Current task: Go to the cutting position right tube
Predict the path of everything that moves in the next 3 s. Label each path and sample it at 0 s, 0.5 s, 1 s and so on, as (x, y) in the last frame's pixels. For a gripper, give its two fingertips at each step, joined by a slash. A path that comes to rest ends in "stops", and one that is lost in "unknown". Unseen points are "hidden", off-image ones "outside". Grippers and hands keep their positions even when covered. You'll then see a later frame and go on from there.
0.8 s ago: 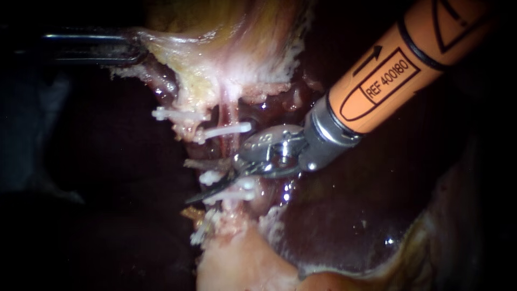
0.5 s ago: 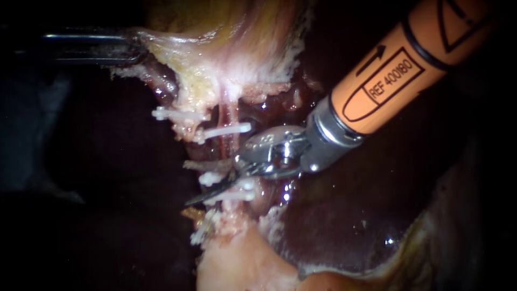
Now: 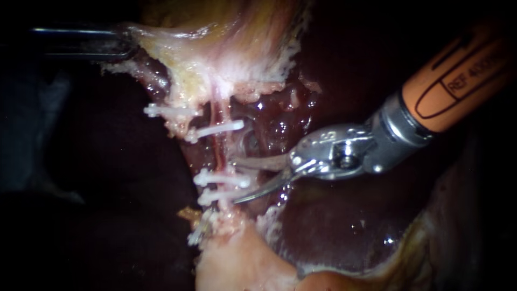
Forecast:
pinkish-red tube with white clips: (222, 152) (222, 152) (222, 152) (222, 152) (219, 154) (211, 160) (211, 160)
right gripper: (231, 162)/(233, 201) (242, 141)/(242, 181) (216, 141)/(215, 179) (190, 142)/(187, 177) (175, 145)/(174, 180) (156, 160)/(158, 200) (153, 158)/(157, 197)

